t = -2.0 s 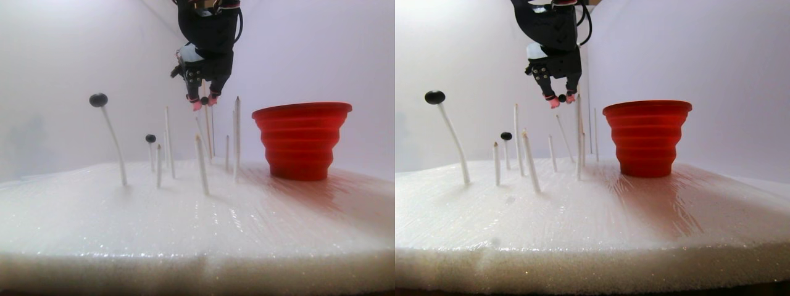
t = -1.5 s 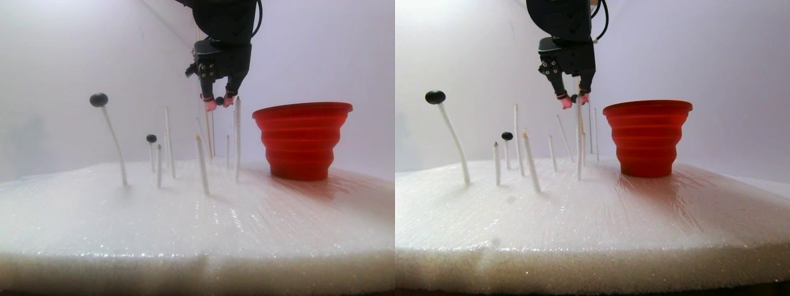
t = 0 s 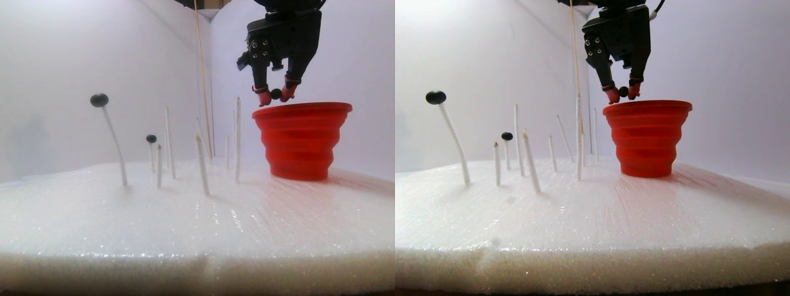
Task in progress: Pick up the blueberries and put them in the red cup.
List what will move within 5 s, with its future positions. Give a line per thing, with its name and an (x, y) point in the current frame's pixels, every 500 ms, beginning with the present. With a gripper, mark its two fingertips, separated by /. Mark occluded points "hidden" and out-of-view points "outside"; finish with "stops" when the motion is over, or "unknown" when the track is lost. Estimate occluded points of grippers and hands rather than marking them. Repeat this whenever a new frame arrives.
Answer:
black gripper with pink fingertips: (265, 101)/(286, 96) (254, 97)/(278, 92) (236, 87)/(261, 83) (217, 81)/(241, 78) (195, 81)/(219, 79) (175, 81)/(199, 80) (159, 85)/(183, 84) (147, 96)/(171, 96) (139, 109)/(164, 109) (132, 121)/(157, 121) (130, 131)/(154, 131)

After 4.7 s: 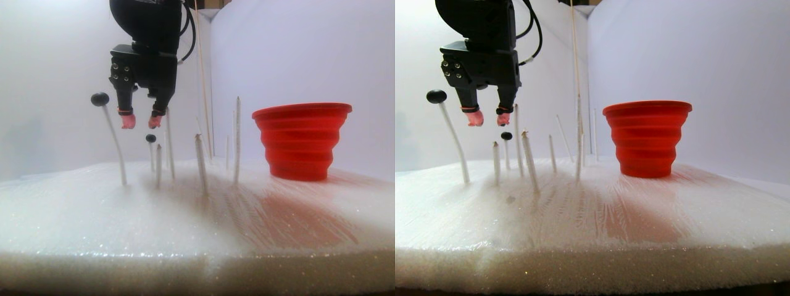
black gripper with pink fingertips: (128, 126)/(154, 126) (131, 134)/(154, 134) (140, 138)/(162, 138) (140, 139)/(162, 139) (137, 141)/(160, 140) (137, 143)/(159, 143) (138, 143)/(158, 142) (139, 143)/(158, 142) (140, 143)/(158, 142) (140, 137)/(158, 136) (141, 128)/(159, 126)

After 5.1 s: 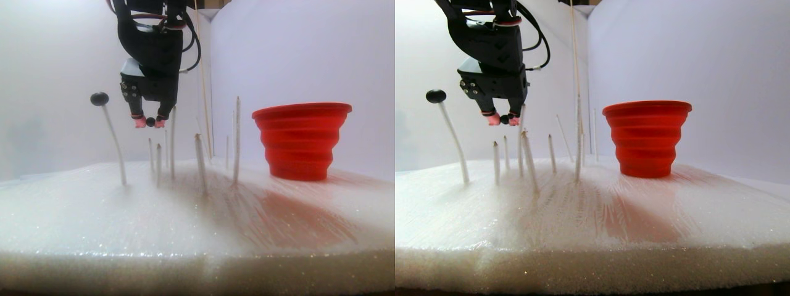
blueberry: (151, 121) (154, 115) (168, 111) (181, 105) (194, 102) (213, 96) (233, 89) (256, 84) (270, 81) hidden hidden
black gripper with pink fingertips: (141, 126)/(159, 125) (144, 118)/(163, 117) (158, 114)/(176, 113) (171, 109)/(190, 107) (184, 106)/(203, 105) (203, 101)/(223, 99) (223, 95)/(244, 92) (245, 91)/(267, 86) (260, 91)/(284, 85) (262, 97)/(289, 91) (251, 93)/(277, 89)

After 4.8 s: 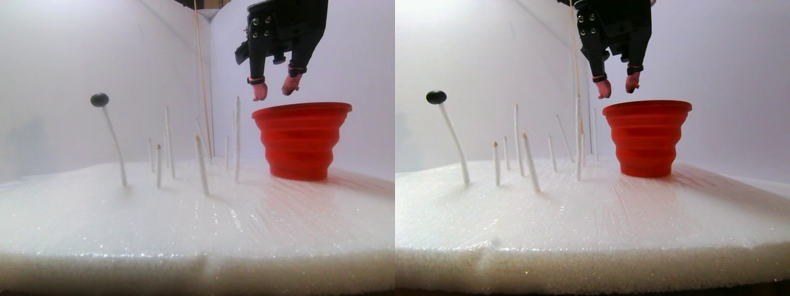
black gripper with pink fingertips: (260, 97)/(288, 92) (236, 88)/(260, 84) (212, 72)/(237, 69) (190, 69)/(216, 67) (165, 64)/(194, 63) (139, 63)/(169, 64) (114, 63)/(146, 65) (94, 71)/(131, 74) (80, 84)/(120, 88) (77, 97)/(117, 99) (79, 105)/(116, 106)

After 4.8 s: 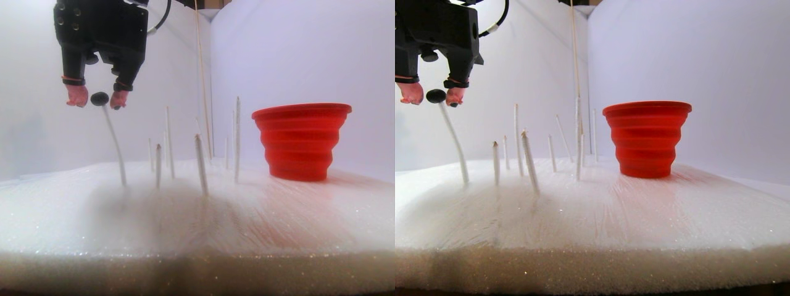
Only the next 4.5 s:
blueberry: (99, 100) (99, 99) (99, 99) (98, 96) (97, 88) (95, 73) (115, 66) (139, 62) (163, 58) (186, 54)
black gripper with pink fingertips: (78, 105)/(117, 106) (80, 105)/(115, 106) (82, 105)/(113, 106) (82, 102)/(112, 103) (82, 94)/(111, 96) (81, 80)/(110, 83) (101, 73)/(129, 76) (125, 70)/(152, 72) (149, 67)/(175, 67) (173, 64)/(199, 63)

